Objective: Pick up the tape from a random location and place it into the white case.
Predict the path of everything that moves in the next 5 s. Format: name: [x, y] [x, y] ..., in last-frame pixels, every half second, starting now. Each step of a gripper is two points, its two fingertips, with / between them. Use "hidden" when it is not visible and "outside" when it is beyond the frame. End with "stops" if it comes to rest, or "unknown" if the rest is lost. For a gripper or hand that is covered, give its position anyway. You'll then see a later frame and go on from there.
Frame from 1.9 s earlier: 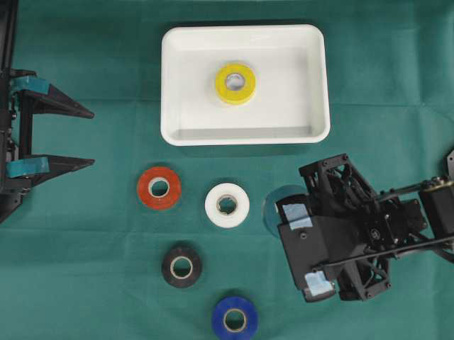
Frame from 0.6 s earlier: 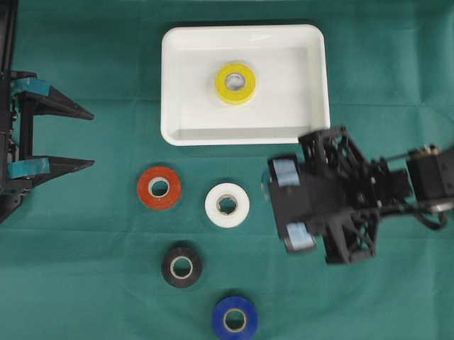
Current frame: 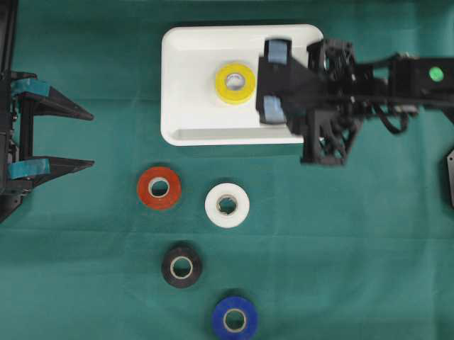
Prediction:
teal tape roll: hidden [299, 31] [299, 31] [299, 31] [300, 33] [296, 49] [288, 69] [285, 82] stops
robot's right gripper: [288, 118]/[292, 98] [287, 55]/[294, 38] [287, 49]/[295, 33] [287, 49]/[295, 33] [288, 50]/[295, 33] [286, 65]/[293, 50] [272, 88]/[279, 74] [273, 98]/[279, 84] [273, 97]/[279, 83] [274, 97]/[280, 84] [268, 103]/[285, 66]

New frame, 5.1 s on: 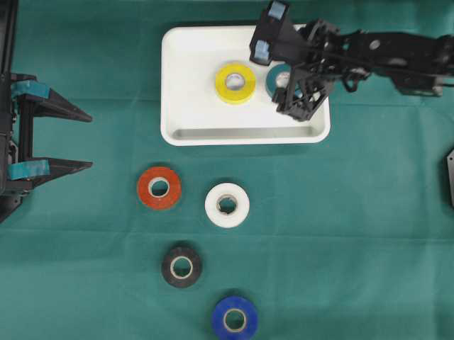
robot's left gripper: [90, 116]/[90, 170] [90, 116]/[90, 170] [90, 116]/[90, 170] [90, 116]/[90, 170] [86, 113]/[85, 168] [85, 113]/[85, 168] [85, 115]/[85, 169] [86, 118]/[84, 172] [87, 147]/[76, 203] [94, 151]/[83, 207] [138, 162]/[127, 218]
robot's right gripper: [271, 96]/[289, 58] [286, 71]/[308, 28] [272, 108]/[287, 62] [268, 175]/[272, 125] [312, 170]/[316, 117] [370, 172]/[370, 119] [381, 185]/[378, 136] stops

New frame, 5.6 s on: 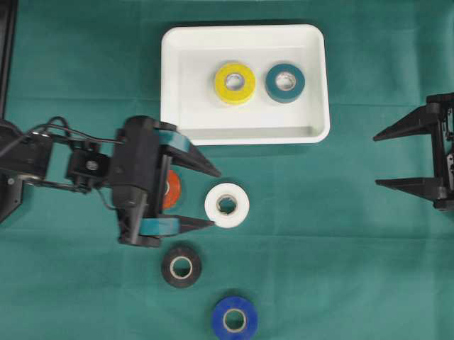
robot's left gripper: [220, 172]/[211, 230] [230, 173]/[221, 231] [233, 178]/[225, 235] [229, 179]/[222, 235] [229, 179]/[222, 235] [231, 180]/[224, 236] [230, 191]/[223, 241] [235, 202]/[229, 249] [232, 205]/[226, 250] [231, 220]/[230, 232] [229, 220]/[227, 231]

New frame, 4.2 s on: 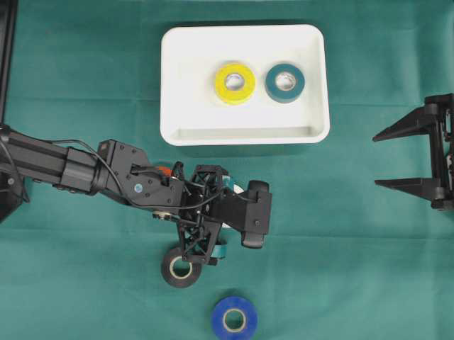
white tape roll: [227, 205] [227, 205] [227, 205] hidden hidden [221, 188] [221, 188] [221, 188] [217, 168] [209, 113] [201, 50]
robot's left gripper: [233, 206]/[227, 249] [229, 220]/[227, 231] [229, 218]/[227, 229] [232, 212]/[231, 225] [222, 202]/[220, 217] [218, 200]/[216, 214] [218, 200]/[216, 214] [218, 200]/[216, 214] [220, 185]/[219, 200] [220, 111]/[221, 124] [207, 57]/[210, 70]

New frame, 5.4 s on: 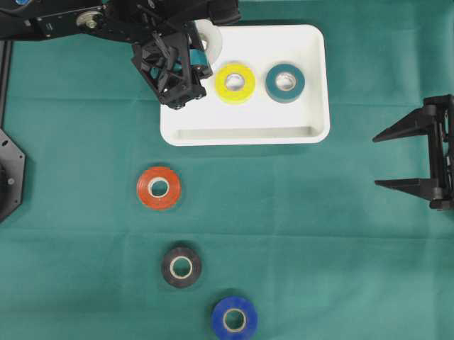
white tape roll: [198, 44] [197, 44] [196, 45] [199, 65] [200, 79] [197, 84] [195, 89] [196, 93] [197, 97] [198, 100] hidden
robot's left gripper: [206, 56]/[210, 68] [204, 57]/[208, 69] [204, 57]/[208, 69] [205, 71]/[208, 83] [206, 92]/[209, 102] [205, 94]/[209, 103] [202, 98]/[205, 107] [202, 81]/[216, 120] [197, 71]/[211, 112] [198, 49]/[211, 95] [213, 78]/[221, 127]

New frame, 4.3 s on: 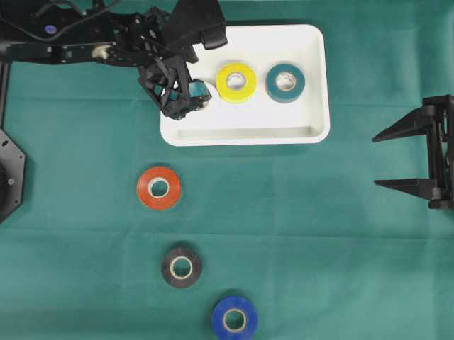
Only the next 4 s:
robot's left gripper: [197, 54]/[212, 98] [201, 54]/[214, 101] [225, 116]/[226, 167] [207, 120]/[207, 172] [169, 111]/[169, 166] [124, 106]/[123, 164] [113, 115]/[111, 171] stops
robot's right gripper: [379, 185]/[378, 137] [379, 184]/[378, 136] [378, 184]/[378, 136] [378, 182]/[377, 134] [377, 181]/[376, 132] [376, 179]/[375, 129] [375, 178]/[374, 127] stops

